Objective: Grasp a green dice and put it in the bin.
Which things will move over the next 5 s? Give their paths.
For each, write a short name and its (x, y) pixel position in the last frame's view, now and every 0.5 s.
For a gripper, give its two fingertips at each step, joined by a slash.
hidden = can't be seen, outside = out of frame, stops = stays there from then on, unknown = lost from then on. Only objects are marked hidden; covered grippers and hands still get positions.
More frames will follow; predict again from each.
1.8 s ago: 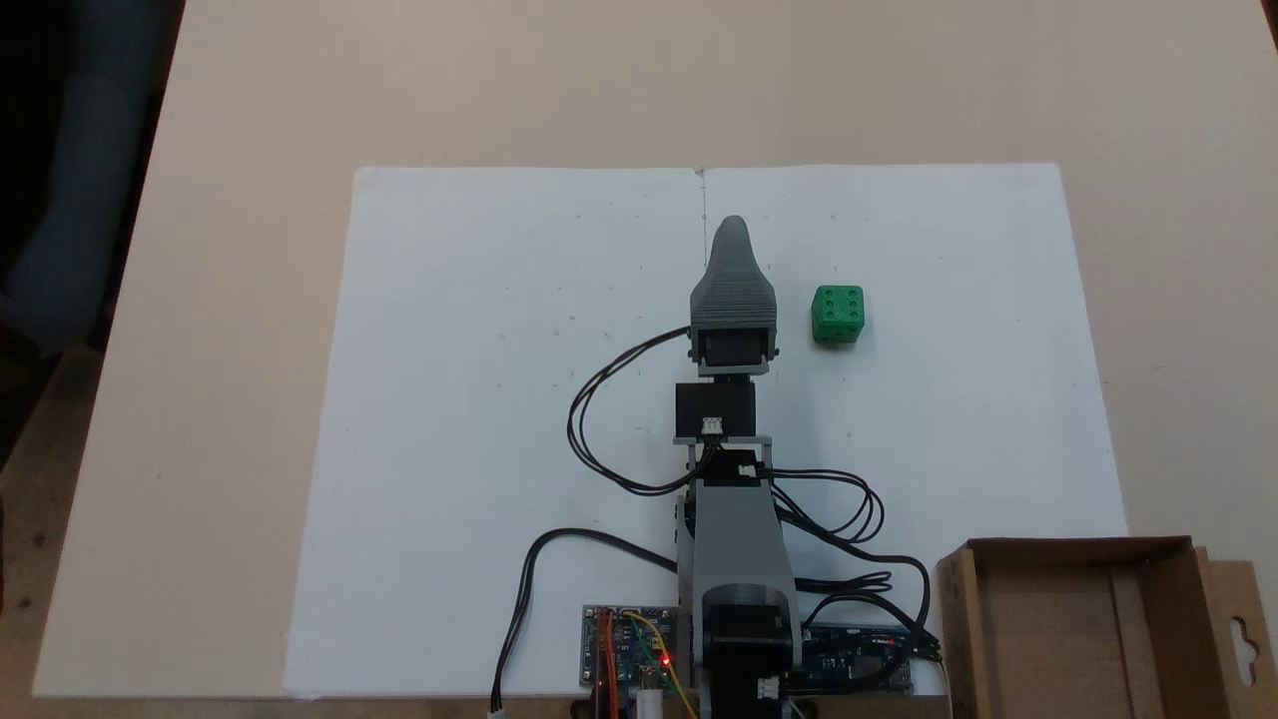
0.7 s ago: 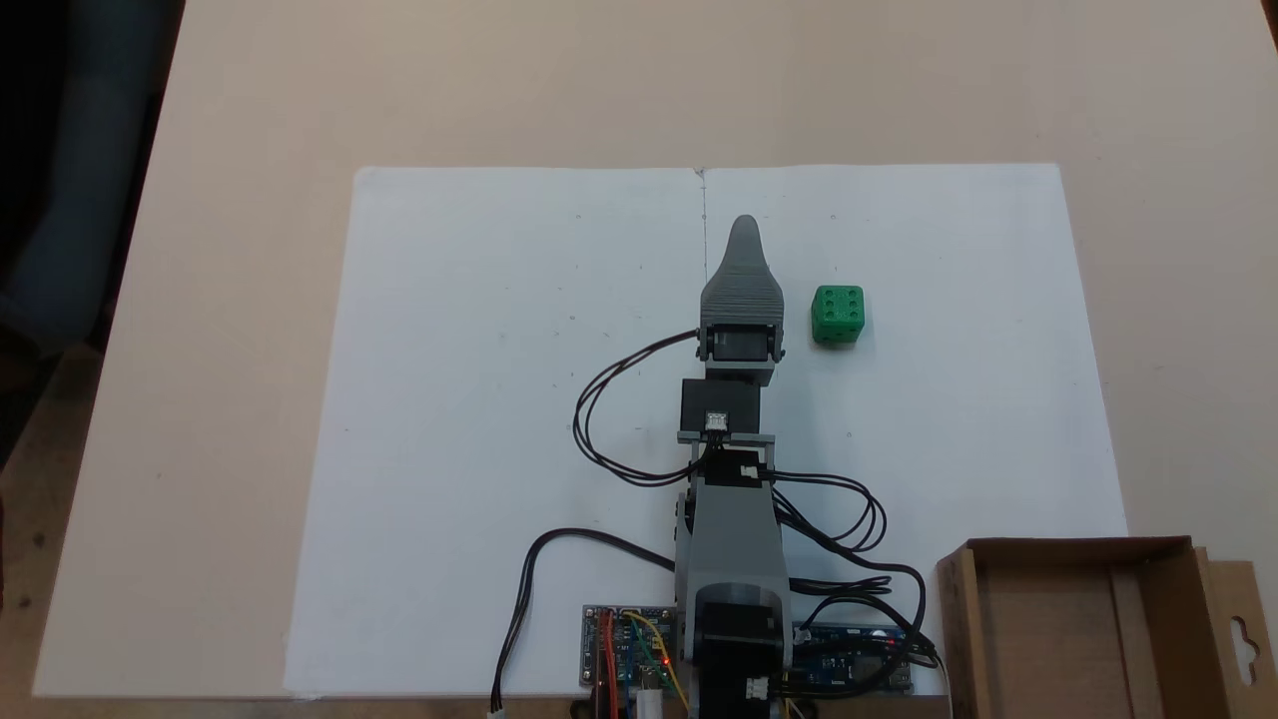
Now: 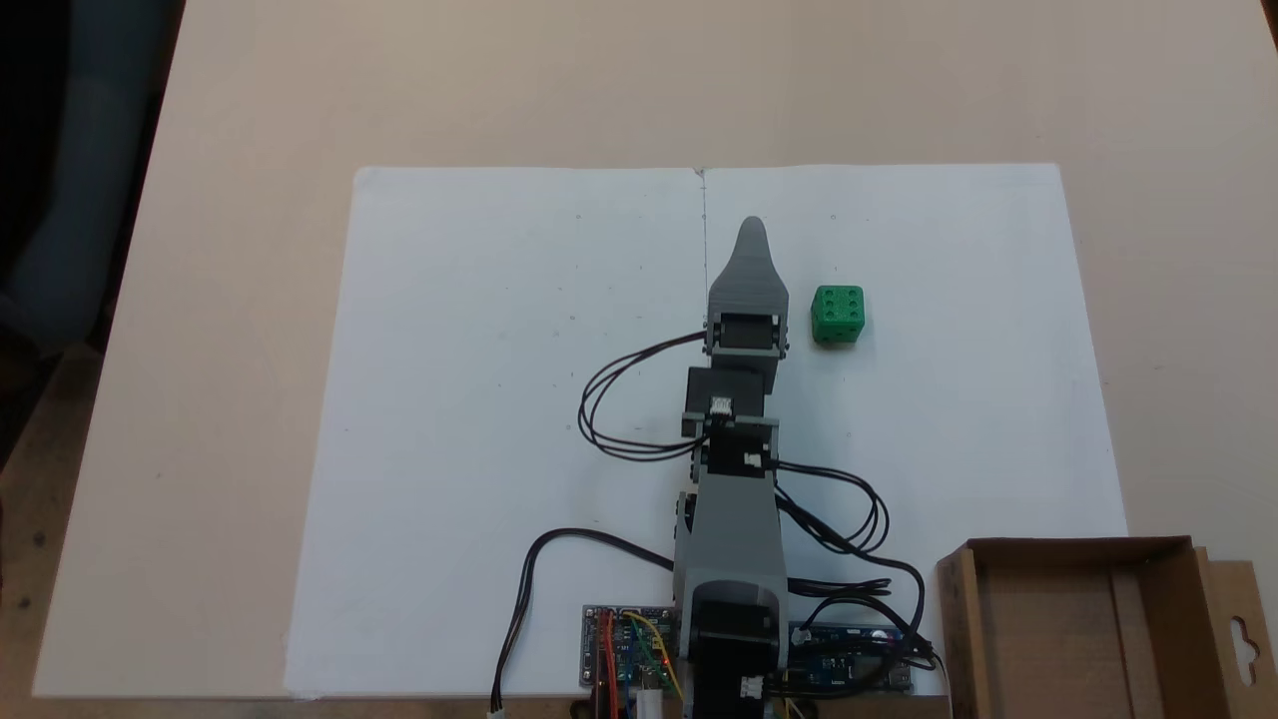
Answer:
gripper: (754, 210)/(745, 222) (765, 96)/(753, 148) (870, 94)/(843, 169) (921, 219)/(868, 276) (912, 224)/(857, 272) (904, 188)/(852, 239) (897, 199)/(848, 248) (900, 208)/(850, 254) (919, 214)/(864, 254) stops

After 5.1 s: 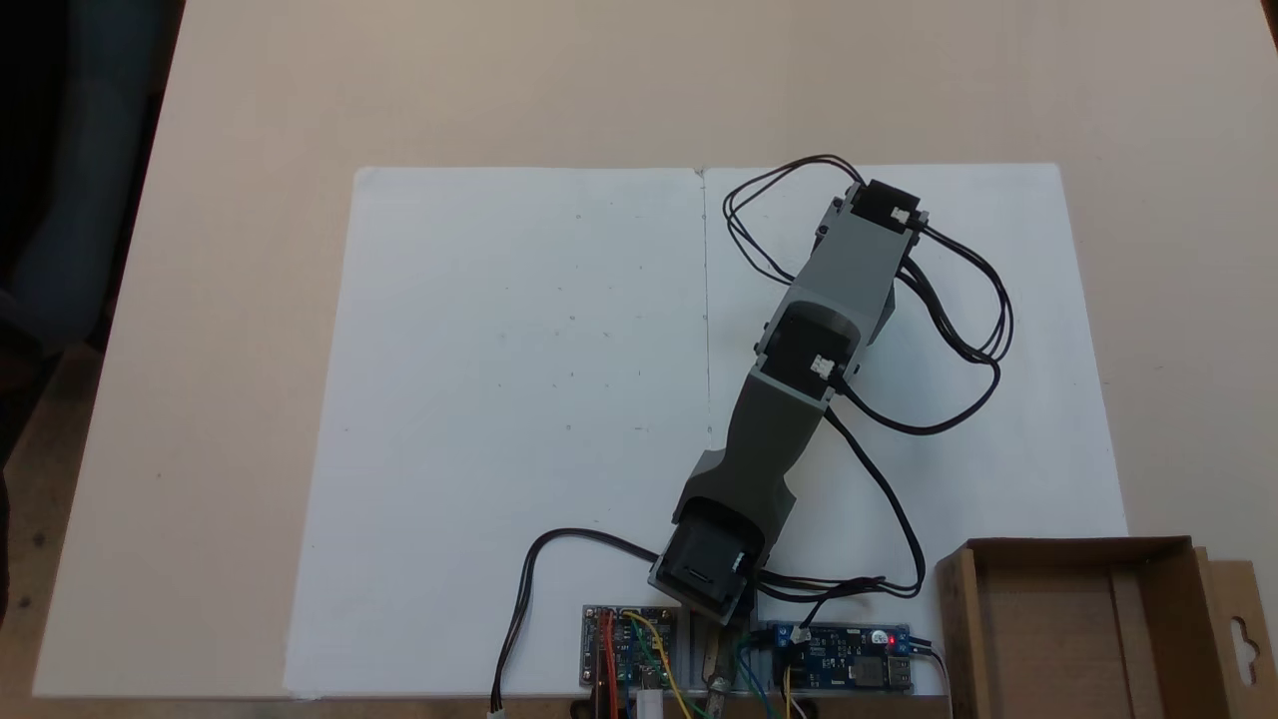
green dice: hidden hidden hidden hidden hidden hidden hidden (1086, 635) (1052, 631) stops
gripper: (914, 213)/(861, 252) (911, 212)/(860, 250) (911, 222)/(863, 256) (894, 239)/(866, 258) (1011, 137)/(978, 164) outside/(1275, 381) outside/(1252, 613) outside/(1224, 622) outside outside/(1038, 69) (787, 43)/(780, 112)

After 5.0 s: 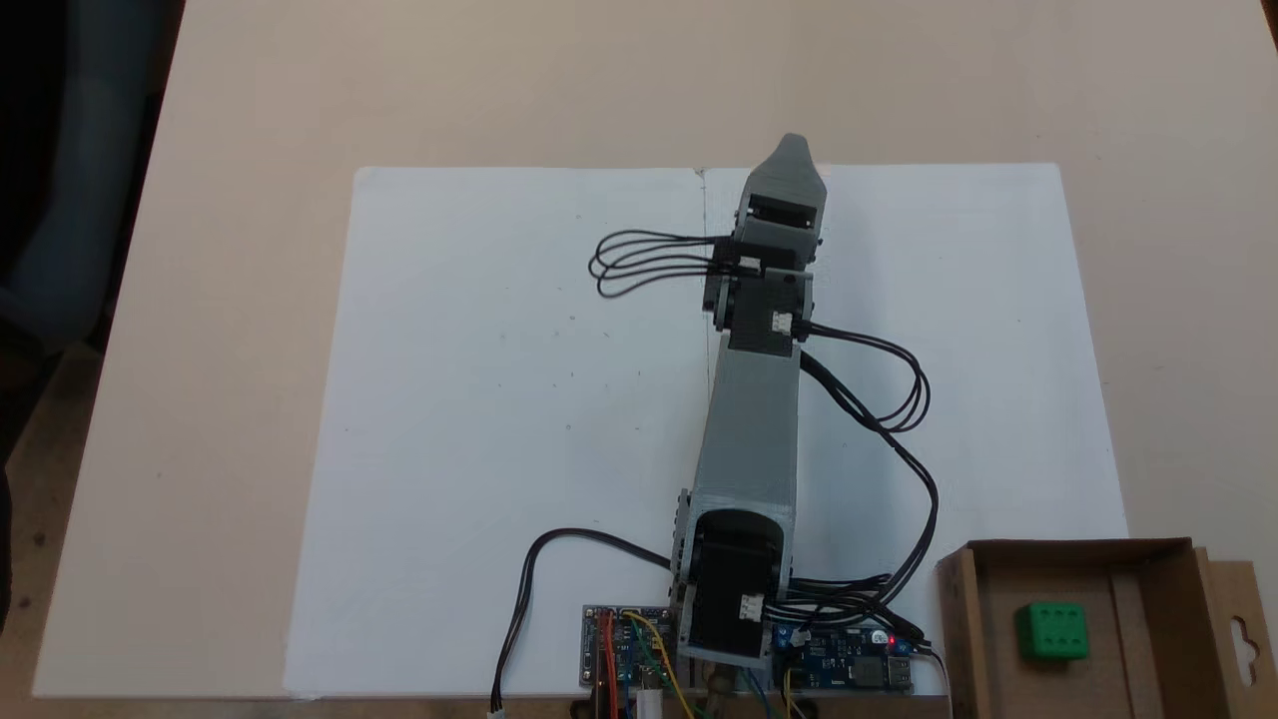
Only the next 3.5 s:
gripper: (787, 43)/(780, 112) (732, 168)/(717, 219) (734, 230)/(716, 266) (758, 226)/(739, 244) (748, 235)/(740, 237) (751, 257)/(744, 240) (752, 257)/(744, 240) (738, 257)/(727, 240)

